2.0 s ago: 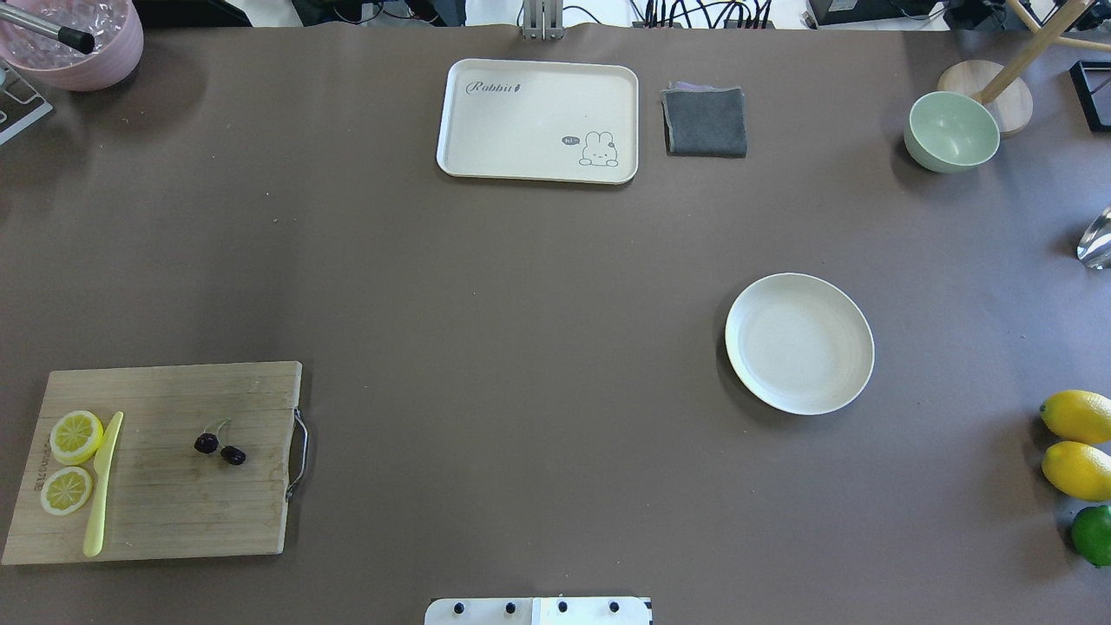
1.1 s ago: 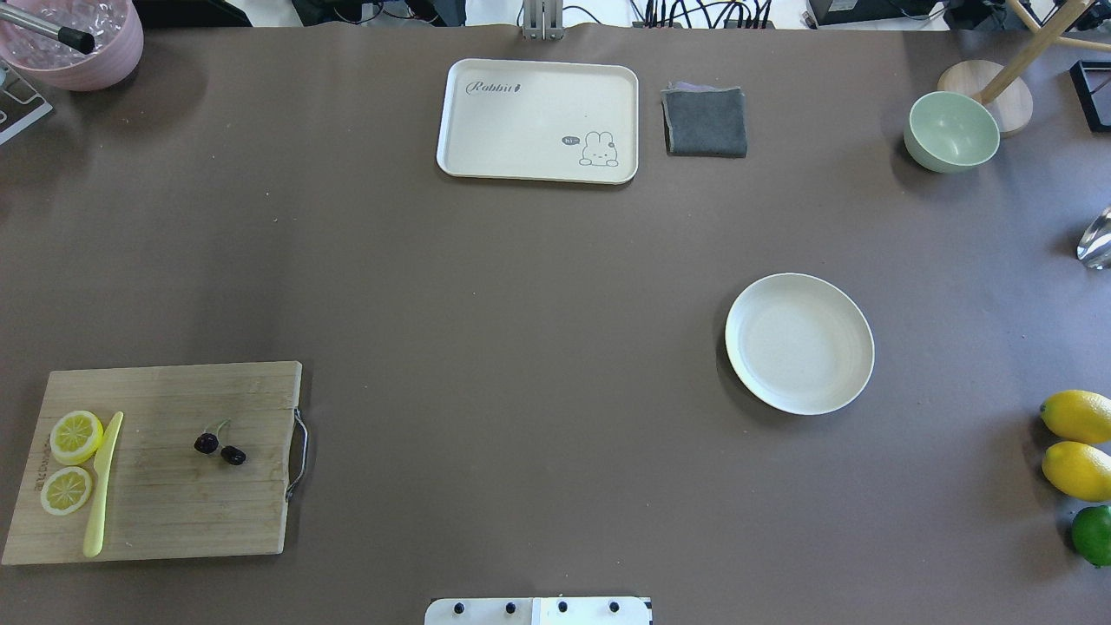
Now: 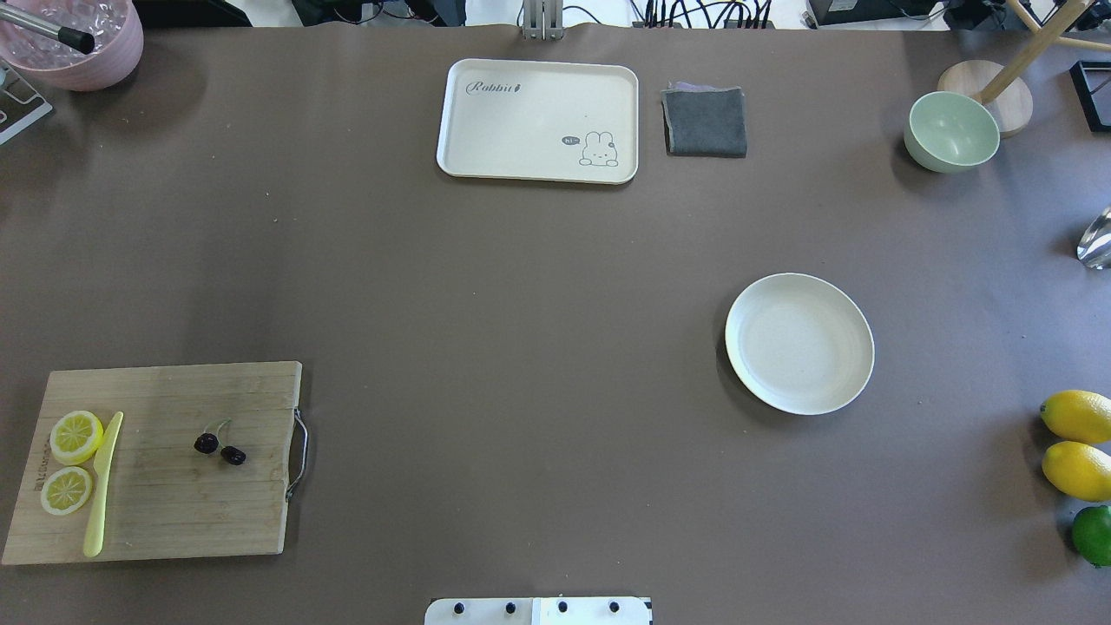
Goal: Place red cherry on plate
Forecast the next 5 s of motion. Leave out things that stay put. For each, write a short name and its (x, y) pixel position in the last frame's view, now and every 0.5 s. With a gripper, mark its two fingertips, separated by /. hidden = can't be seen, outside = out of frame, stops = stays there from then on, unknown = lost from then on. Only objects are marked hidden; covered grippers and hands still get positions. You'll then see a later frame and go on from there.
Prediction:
round white plate: (800, 344) (800, 344) (800, 344) (800, 344) (800, 344) (800, 344) (800, 344) (800, 344) (800, 344) (784, 343) (745, 340)
robot's left gripper: outside outside outside outside outside outside outside (15, 288)/(62, 312) (100, 326)/(148, 346) (153, 368)/(202, 383) (169, 397)/(213, 411)
robot's right gripper: outside outside outside outside outside outside (1000, 259)/(1057, 245) (904, 303)/(961, 292) (858, 335)/(912, 326) (841, 341)/(875, 336) (816, 329)/(818, 329)

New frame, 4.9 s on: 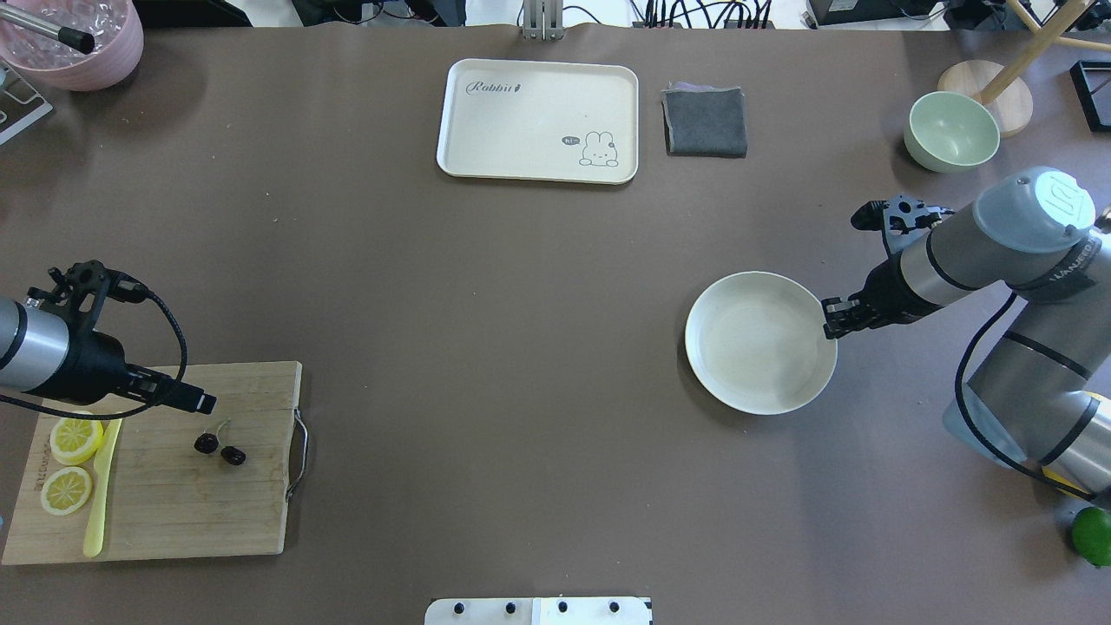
round white plate: (760, 342) (683, 334) (628, 348) (562, 384) (556, 393) stops
pair of dark red cherries: (219, 448) (219, 448) (222, 449) (217, 450) (278, 419) (422, 411) (519, 433) (547, 439) (540, 432) stops
robot's left gripper: (167, 391)/(213, 405) (189, 423)/(229, 436) (202, 439)/(233, 448) (214, 444)/(222, 446) (275, 419)/(282, 422) (411, 392)/(418, 393) (514, 421)/(522, 422) (542, 420)/(552, 421) (499, 387)/(550, 391) (335, 299)/(394, 310) (109, 270)/(161, 296)
robot's right gripper: (828, 333)/(830, 333) (740, 334)/(743, 334) (669, 363)/(672, 364) (633, 392)/(635, 392) (618, 378)/(638, 382) (692, 310)/(749, 328) (823, 294)/(881, 307) (880, 304)/(938, 312) (909, 288)/(967, 296) (976, 266)/(1034, 267) (1063, 252)/outside

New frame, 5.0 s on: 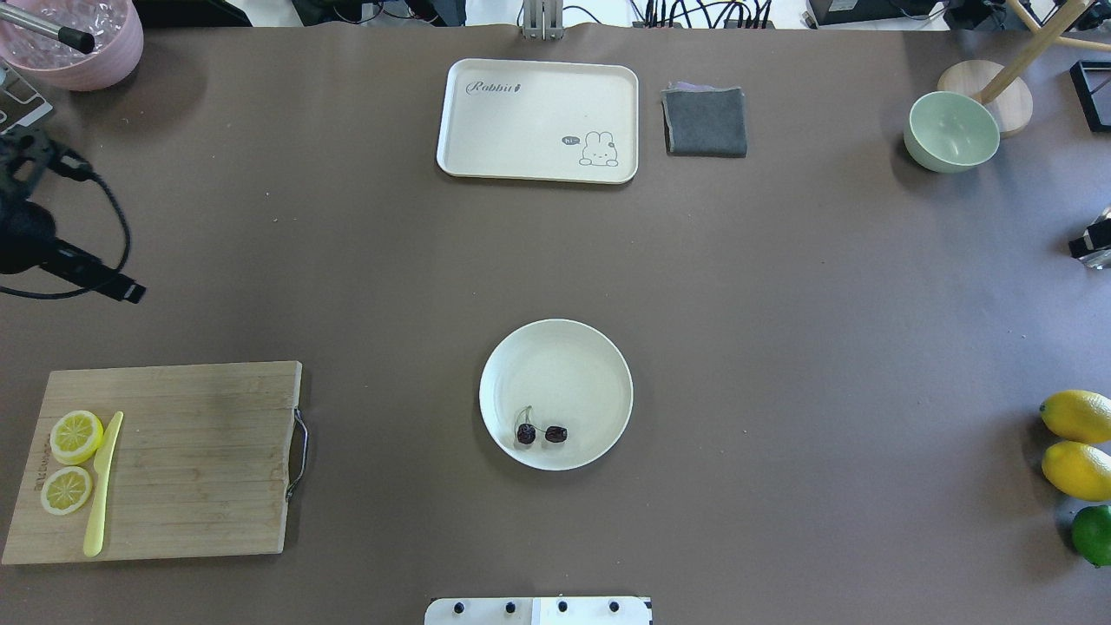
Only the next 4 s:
robot's left gripper: (91, 269)/(143, 297) outside/(6, 312) outside outside outside stops
robot's right gripper: (1071, 251)/outside outside outside stops

